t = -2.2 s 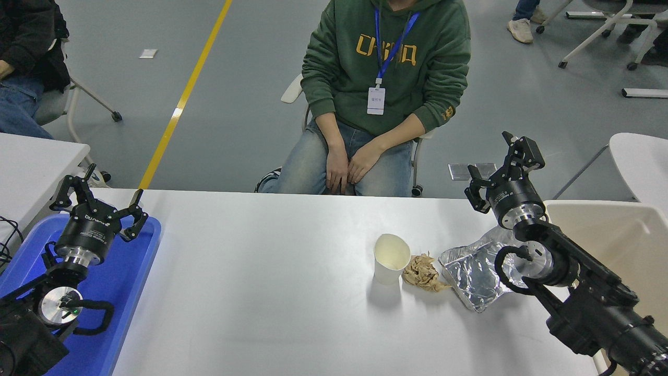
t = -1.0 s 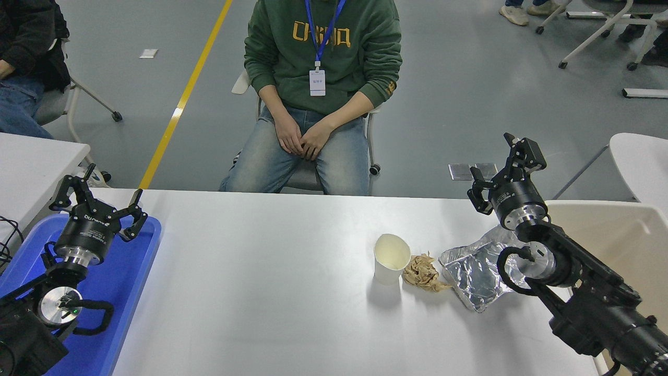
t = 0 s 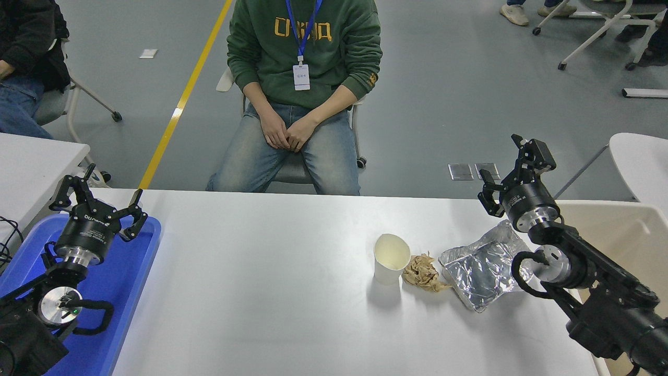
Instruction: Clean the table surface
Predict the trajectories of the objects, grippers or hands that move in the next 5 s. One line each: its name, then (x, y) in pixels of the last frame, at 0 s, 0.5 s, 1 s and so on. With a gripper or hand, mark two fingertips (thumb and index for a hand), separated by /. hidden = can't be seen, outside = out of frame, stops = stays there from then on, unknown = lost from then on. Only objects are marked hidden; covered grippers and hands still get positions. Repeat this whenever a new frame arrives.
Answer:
white paper cup: (390, 258) (390, 258) (390, 258) (390, 258) (390, 258) (392, 258) (393, 255) (399, 238) (435, 200) (498, 152) (551, 127)
human hand on the left: (287, 138)/(287, 148) (296, 139)/(297, 150) (316, 135)/(318, 146) (331, 129)/(334, 139) (331, 128)/(334, 139) (326, 130)/(328, 140) (316, 129)/(319, 140) stops
human hand on the right: (288, 137)/(289, 149) (297, 138)/(299, 151) (317, 133)/(319, 146) (332, 126)/(334, 138) (331, 125)/(334, 138) (326, 127)/(329, 139) (318, 126)/(320, 139) (313, 125)/(315, 138) stops
robot's right gripper: (516, 134)/(486, 165) (475, 126)/(461, 162) (397, 193)/(418, 211) (390, 251)/(421, 250) (389, 256)/(419, 251) (388, 257)/(407, 250) (399, 247)/(399, 247) (398, 241)/(398, 241) (434, 195)/(434, 195) (513, 142)/(513, 142) (567, 107)/(567, 107)

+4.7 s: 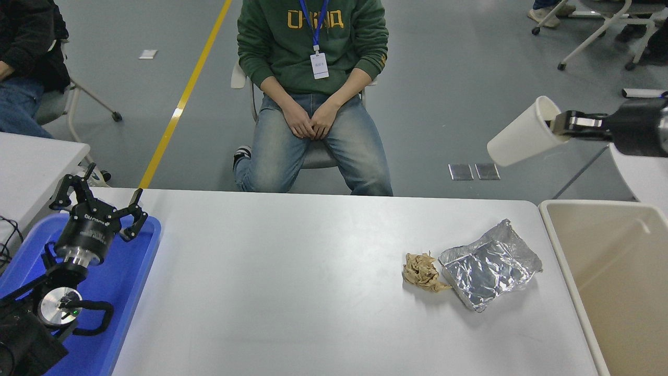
white paper cup: (526, 133) (568, 122) (630, 151) (655, 195) (658, 240) (658, 277) hidden hidden hidden hidden hidden
robot's right gripper: (546, 118)/(546, 118) (578, 115)/(578, 115) (650, 150)/(650, 150) outside outside outside (666, 285)/outside (665, 283)/outside outside outside (603, 137)/(599, 176)

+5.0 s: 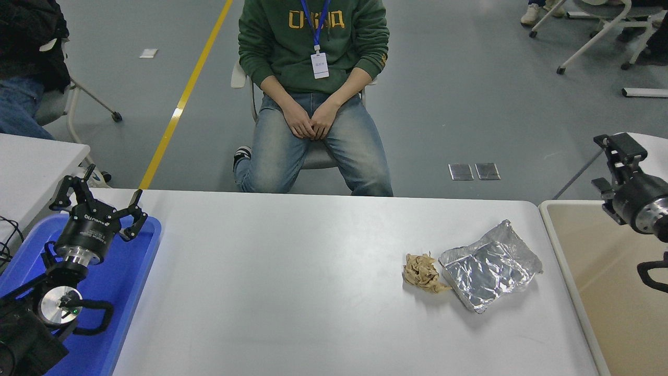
robot's right gripper: (598, 134)/(595, 174) (526, 139)/(513, 177) (481, 170)/(458, 203) (472, 182)/(448, 215) (466, 188)/(456, 223) (486, 199)/(498, 229) (529, 243)/(560, 269) (523, 279)/(557, 310) (500, 278)/(530, 310) (494, 275)/(516, 298) (499, 287)/(499, 287)

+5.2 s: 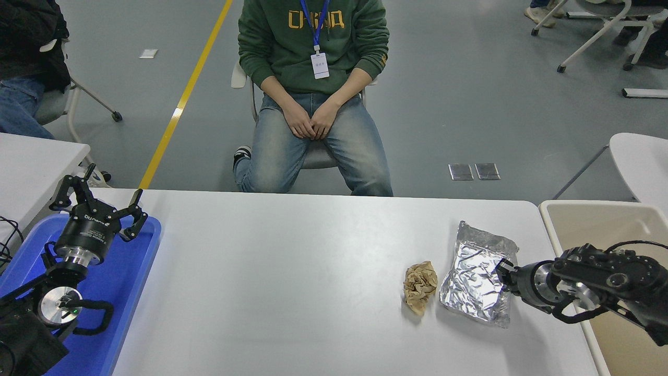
silver foil bag: (479, 275) (506, 261) (583, 210) (641, 189) (656, 190) (658, 214) (638, 248) (625, 259) (621, 261) (587, 294) hidden
robot's right gripper: (501, 286)/(501, 286) (525, 275)/(525, 275) (603, 223)/(603, 223) outside outside outside outside (655, 275)/(655, 275) (636, 273)/(649, 288) (629, 266)/(658, 305) (631, 256)/(658, 296)

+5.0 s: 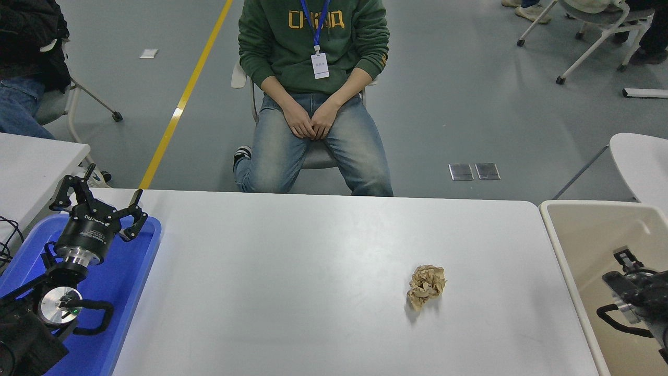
robot's right gripper: (631, 255)/(658, 295) (600, 222)/(614, 262) (544, 178)/(545, 219) (496, 185)/(490, 225) (472, 169)/(449, 205) (476, 178)/(445, 206) (477, 179)/(451, 211) (450, 194)/(453, 227) (434, 225)/(459, 248) (416, 249)/(448, 273) (398, 266)/(430, 290)

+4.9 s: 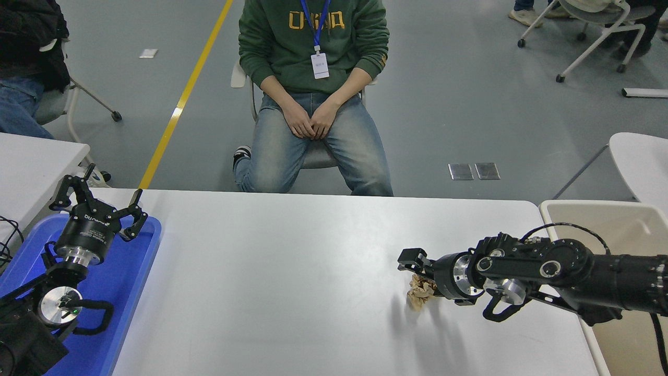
crumpled brown paper: (426, 286) (419, 287) (421, 282) (438, 266) (493, 224) (561, 187) (584, 183) (634, 198) (652, 239) (647, 270) (639, 289)
robot's right gripper: (399, 265)/(430, 289) (392, 272)/(418, 289) (418, 284)/(418, 284) (433, 265)/(433, 265) (491, 218)/(491, 218) (558, 185)/(558, 185) (582, 182)/(582, 182) (642, 198)/(642, 198) (666, 235)/(666, 235) (658, 265)/(658, 265) (636, 260)/(665, 300)

